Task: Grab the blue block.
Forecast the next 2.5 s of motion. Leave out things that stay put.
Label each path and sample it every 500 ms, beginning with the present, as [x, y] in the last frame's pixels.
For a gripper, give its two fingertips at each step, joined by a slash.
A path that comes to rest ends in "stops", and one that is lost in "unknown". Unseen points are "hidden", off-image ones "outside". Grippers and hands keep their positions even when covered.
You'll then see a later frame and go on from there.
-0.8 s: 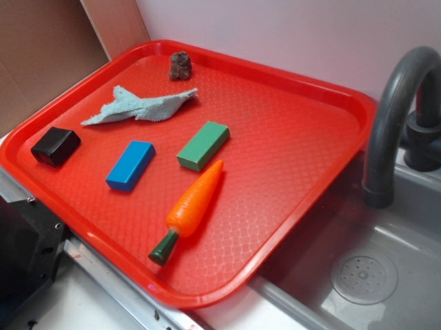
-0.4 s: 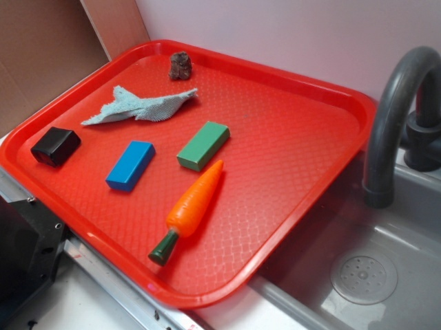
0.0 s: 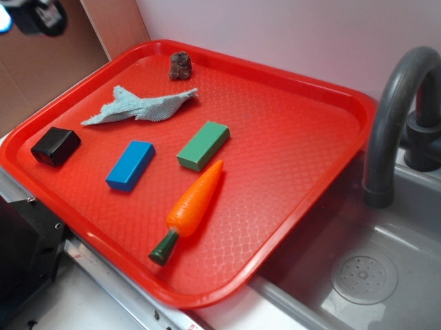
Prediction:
robot's right gripper: [9, 31]/[52, 32] [56, 72]/[101, 74] [87, 114]/[126, 120] [101, 160]/[142, 169] [117, 180]/[153, 188] [119, 182]/[149, 188]

